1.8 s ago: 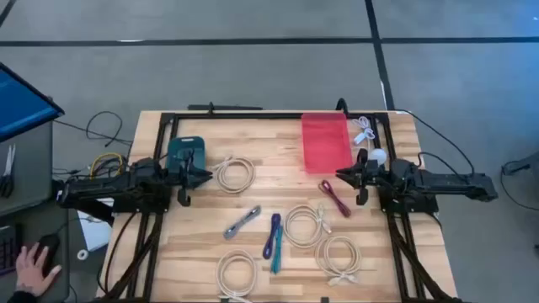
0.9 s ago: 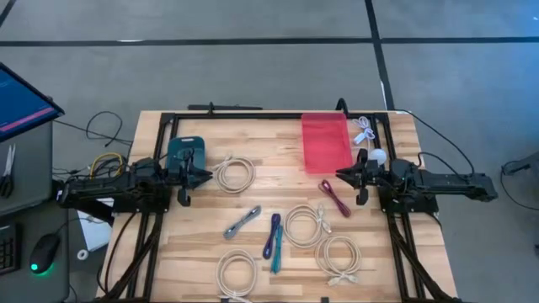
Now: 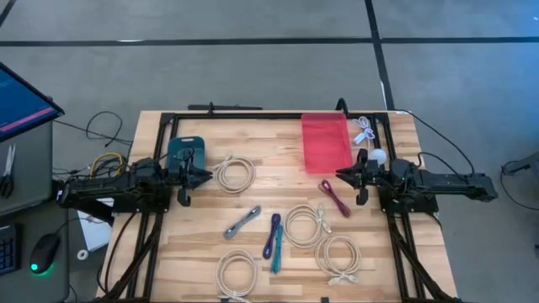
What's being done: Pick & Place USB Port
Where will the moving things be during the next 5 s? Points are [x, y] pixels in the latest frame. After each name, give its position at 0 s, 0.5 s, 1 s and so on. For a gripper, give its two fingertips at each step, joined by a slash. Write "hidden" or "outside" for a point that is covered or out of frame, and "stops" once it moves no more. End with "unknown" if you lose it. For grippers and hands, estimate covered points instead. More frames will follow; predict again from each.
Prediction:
robot's left gripper: [213, 174]/[212, 177] [213, 174]/[212, 177] [213, 174]/[212, 177] [212, 172]/[212, 175] [212, 172]/[212, 175] [212, 171]/[212, 174] [211, 170]/[211, 173] [211, 170]/[211, 173] [213, 161]/[213, 164] [226, 156]/[227, 159] [233, 150]/[233, 150]

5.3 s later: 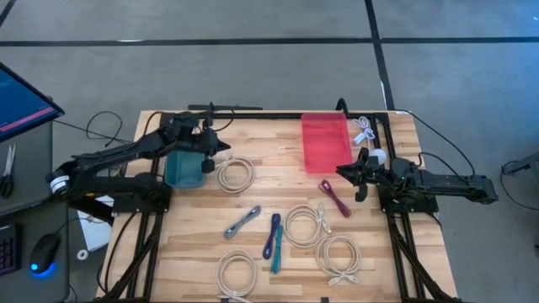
coiled beige cable: [234, 174] [234, 174] [234, 174] [235, 174] [236, 174] [238, 165] [240, 157] [242, 152] [245, 148] [247, 143] [247, 143]
robot's left gripper: [231, 148]/[231, 148] [236, 149]/[236, 151] [238, 152]/[238, 160] [237, 160]/[237, 166] [238, 159]/[238, 164] [238, 161]/[238, 161] [238, 141]/[238, 142] [234, 129]/[235, 130] [243, 128]/[243, 129] stops
robot's right gripper: [336, 170]/[336, 168] [336, 170]/[336, 168] [336, 171]/[336, 168] [336, 171]/[336, 168] [336, 170]/[336, 168] [336, 171]/[336, 168] [337, 169]/[337, 166] [337, 169]/[337, 166] [339, 161]/[340, 159] [336, 162]/[338, 154] [328, 162]/[329, 155]

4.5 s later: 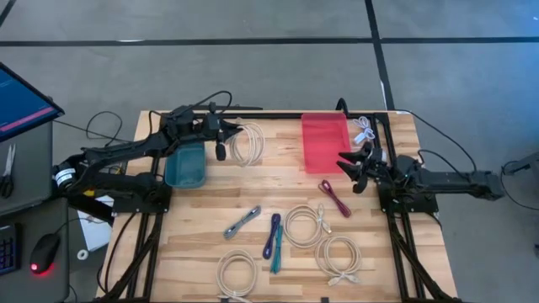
coiled beige cable: [247, 143] [247, 143] [247, 143] [247, 143] [247, 143] [246, 143] [248, 142] [252, 138] [256, 135] [282, 124] [316, 121]
robot's left gripper: [243, 127]/[243, 128] [243, 129]/[244, 129] [244, 128]/[244, 129] [244, 128]/[244, 129] [244, 128]/[244, 129] [244, 128]/[244, 129] [243, 128]/[244, 129] [244, 128]/[244, 128] [241, 125]/[242, 128] [229, 125]/[231, 129] [220, 124]/[221, 128]
robot's right gripper: [336, 162]/[338, 154] [328, 162]/[329, 155] [309, 160]/[311, 153] [285, 158]/[287, 151] [268, 158]/[268, 151] [261, 157]/[261, 150] [250, 156]/[250, 150] [249, 156]/[249, 154] [254, 151]/[254, 150] [281, 137]/[281, 136] [312, 130]/[313, 130]

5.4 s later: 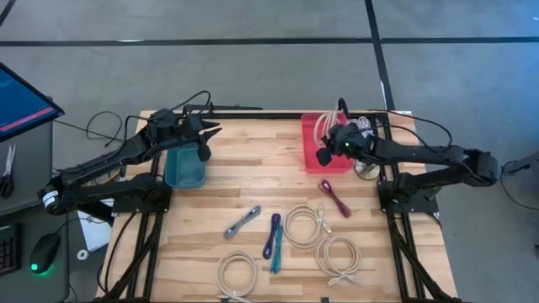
coiled beige cable: [328, 128] [326, 132] [323, 136] [320, 141] stops
robot's left gripper: [220, 124]/[221, 128] [220, 124]/[222, 128] [220, 124]/[222, 128] [220, 124]/[222, 128] [220, 124]/[222, 128] [221, 125]/[223, 129] [216, 137]/[217, 139] [210, 159]/[210, 159] [220, 177]/[220, 178] [231, 172]/[231, 173] [238, 164]/[238, 165]
robot's right gripper: [321, 138]/[322, 138] [321, 148]/[322, 147] [311, 151]/[317, 145] [312, 145]/[317, 139] [313, 155]/[315, 149] [311, 164]/[313, 158] stops

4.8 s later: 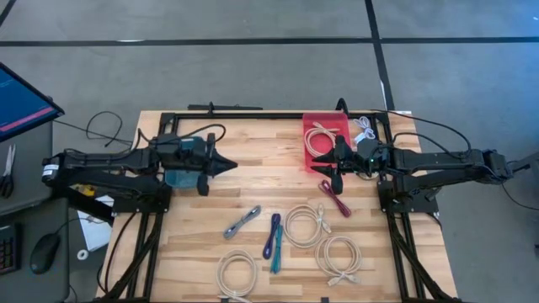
robot's left gripper: [237, 165]/[237, 165] [243, 167]/[243, 167] [250, 177]/[250, 180] [251, 189]/[251, 195] [249, 197]/[250, 204] [246, 208]/[247, 214] [249, 216]/[249, 222] stops

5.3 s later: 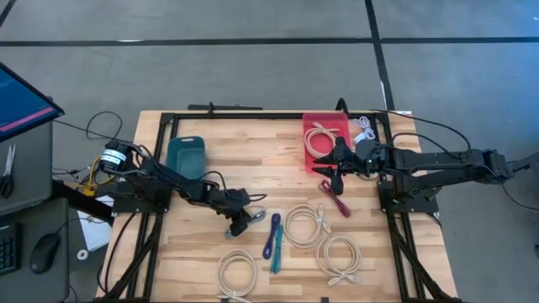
bundled gray USB cable: [245, 225] [250, 220] [246, 194] [223, 159] [202, 143] [196, 150] [192, 157] [190, 161] [189, 165] stops
robot's left gripper: [250, 219]/[251, 221] [255, 218]/[255, 218] [259, 194]/[259, 194] [220, 151]/[220, 151] [202, 137]/[202, 137] [197, 147]/[197, 147] [194, 155]/[194, 155] [193, 156]/[193, 156] [192, 155]/[195, 156] [216, 154]/[218, 156] [228, 154]/[229, 156]

